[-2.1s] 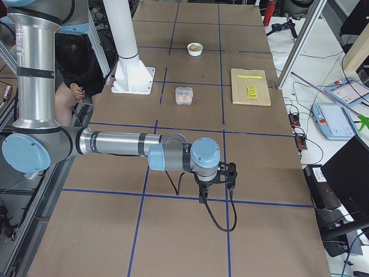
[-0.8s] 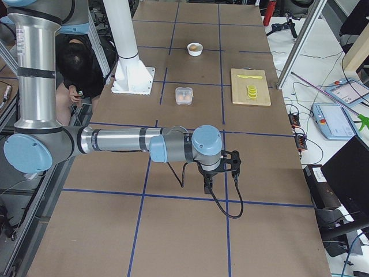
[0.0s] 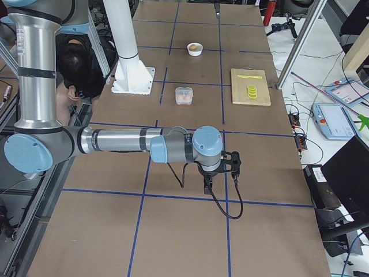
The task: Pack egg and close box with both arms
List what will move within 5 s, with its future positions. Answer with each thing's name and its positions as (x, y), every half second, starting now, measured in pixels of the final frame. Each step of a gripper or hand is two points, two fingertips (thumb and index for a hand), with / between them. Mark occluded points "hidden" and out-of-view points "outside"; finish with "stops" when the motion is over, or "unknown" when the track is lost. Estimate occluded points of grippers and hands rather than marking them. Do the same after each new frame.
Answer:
robot's left gripper: (216, 14)/(216, 18) (204, 29)/(206, 35) (196, 38)/(199, 44) (194, 41)/(196, 47) (193, 43)/(195, 48) (192, 44)/(194, 50) (192, 45)/(194, 50) stops

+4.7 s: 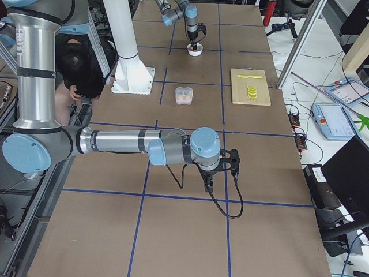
brown egg: (194, 47) (194, 46) (194, 44) (192, 52) (191, 64) (190, 76) (190, 84) (189, 88) (188, 91) (188, 93) hidden
human hand on the left: (78, 94)/(80, 101) (78, 95)/(80, 102) (78, 95)/(80, 102) (78, 95)/(79, 102) (77, 95)/(79, 102) (77, 95)/(79, 102) (78, 94)/(79, 101) (77, 94)/(78, 101) (76, 93)/(74, 100) (75, 93)/(71, 99) outside
robot's left gripper: (191, 47)/(193, 51) (192, 47)/(193, 51) (192, 41)/(193, 45) (195, 42)/(196, 45) (193, 60)/(193, 63) (190, 78)/(189, 79) (190, 86)/(189, 87) (188, 89)/(187, 91) (188, 86)/(186, 89) (190, 77)/(188, 80) (197, 65)/(195, 70)
robot's right gripper: (210, 165)/(210, 186) (210, 165)/(210, 186) (210, 165)/(210, 186) (210, 164)/(210, 185) (210, 161)/(210, 182) (210, 160)/(210, 181) (210, 160)/(210, 181) (210, 160)/(210, 182) (210, 160)/(210, 181) (213, 151)/(212, 171) (215, 132)/(213, 150)

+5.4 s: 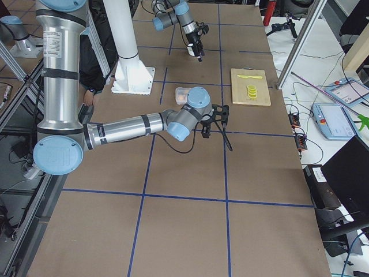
robot's left gripper: (202, 55)/(200, 61) (213, 37)/(210, 44) (223, 17)/(220, 24) (228, 7)/(224, 15) (228, 6)/(224, 14) (226, 7)/(223, 15) (224, 7)/(218, 15) outside/(217, 4) outside outside outside
robot's right gripper: (210, 117)/(208, 134) (199, 104)/(196, 118) (188, 102)/(187, 109) (181, 100)/(181, 100) (184, 87)/(184, 87) (187, 72)/(187, 72) (197, 60)/(196, 70) (214, 68)/(214, 81) (223, 98)/(229, 111) (213, 138)/(219, 154) (207, 161)/(210, 178)

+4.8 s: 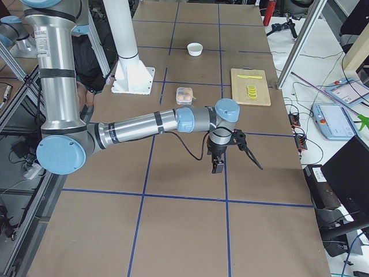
human hand on the left: outside (79, 107)/(76, 113) (79, 107)/(76, 113) (80, 107)/(76, 114) (80, 107)/(77, 114) (81, 102)/(77, 109) (83, 97)/(78, 104) (83, 96)/(77, 103) (83, 98)/(75, 105) (82, 98)/(76, 105) (82, 96)/(78, 103)
robot's right gripper: (209, 155)/(213, 172) (202, 164)/(203, 183) (199, 168)/(200, 188) (200, 175)/(200, 195) (200, 175)/(199, 195) (199, 178)/(198, 198) (203, 178)/(202, 199) (203, 177)/(202, 198) (203, 173)/(202, 194) (202, 170)/(201, 191) (202, 170)/(201, 191)

